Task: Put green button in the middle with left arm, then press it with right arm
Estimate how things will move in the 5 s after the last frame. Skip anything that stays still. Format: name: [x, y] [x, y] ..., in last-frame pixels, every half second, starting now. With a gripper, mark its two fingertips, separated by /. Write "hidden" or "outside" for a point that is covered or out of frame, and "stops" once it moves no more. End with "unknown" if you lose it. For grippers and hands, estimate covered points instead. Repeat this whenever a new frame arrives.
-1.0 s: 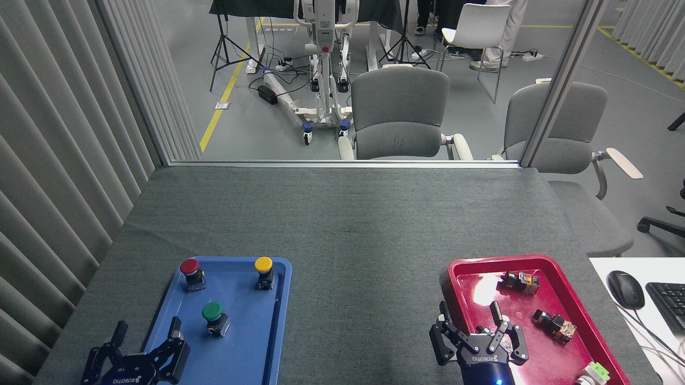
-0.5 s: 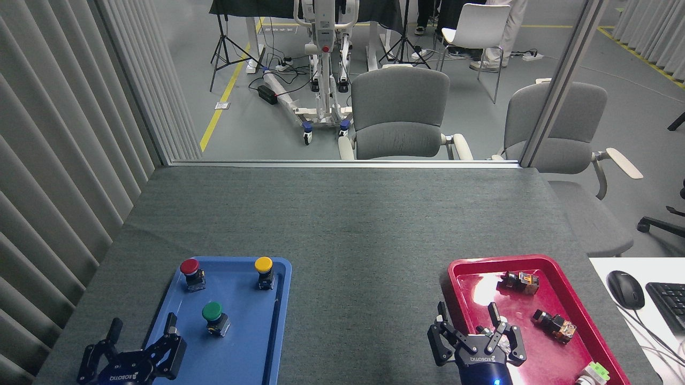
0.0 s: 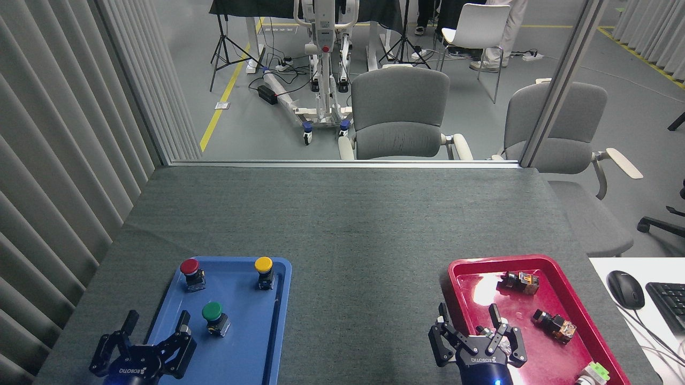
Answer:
green push button: [215, 320] [215, 320] [215, 320] [215, 320] [215, 320] [224, 314] [281, 294] [365, 311] [365, 316] stops
robot's left gripper: [134, 308]/[182, 307] [133, 313]/[180, 313] [170, 333]/[212, 335] [181, 318]/[219, 324] [195, 308]/[231, 318] [225, 314]/[225, 314] [304, 283]/[304, 283] [374, 303]/[374, 303] [352, 301]/[384, 325] [302, 290]/[338, 308] [161, 300]/[207, 305]

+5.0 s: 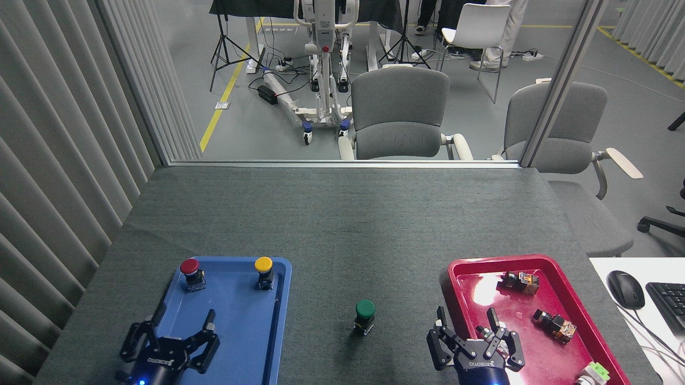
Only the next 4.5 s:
robot's left gripper: [161, 300]/[207, 305] [132, 313]/[177, 315] [128, 316]/[173, 318] [126, 317]/[170, 318] [125, 317]/[169, 317] [124, 317]/[167, 316] [123, 319]/[167, 318] stops
robot's right gripper: [487, 307]/[442, 306] [415, 284]/[409, 285] [363, 287]/[363, 287] [360, 298]/[360, 298] [365, 282]/[362, 283] [434, 275]/[393, 276] [491, 303]/[450, 303] [500, 303]/[457, 304] [496, 302]/[453, 305] [505, 311]/[459, 315]

